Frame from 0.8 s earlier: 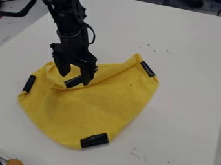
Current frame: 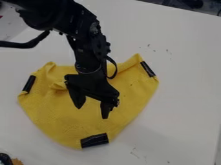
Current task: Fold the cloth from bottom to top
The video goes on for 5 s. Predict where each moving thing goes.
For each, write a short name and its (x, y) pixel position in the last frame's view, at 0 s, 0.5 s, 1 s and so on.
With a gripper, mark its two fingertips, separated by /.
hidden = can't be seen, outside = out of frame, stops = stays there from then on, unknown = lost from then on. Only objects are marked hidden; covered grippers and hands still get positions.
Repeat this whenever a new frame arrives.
yellow cloth with black taped corners: (87, 98) (87, 98) (87, 98) (87, 98) (87, 98) (88, 98) (87, 90) (86, 84) (87, 82) (88, 80) (88, 80)
black robot gripper: (79, 109)/(105, 118) (87, 143)/(117, 152) (85, 147)/(116, 156) (85, 145)/(114, 153) (87, 145)/(109, 150) (91, 144)/(101, 148) (89, 117)/(97, 119) (84, 83)/(90, 84) (83, 71)/(89, 72) (80, 64)/(89, 67) (72, 50)/(88, 60)

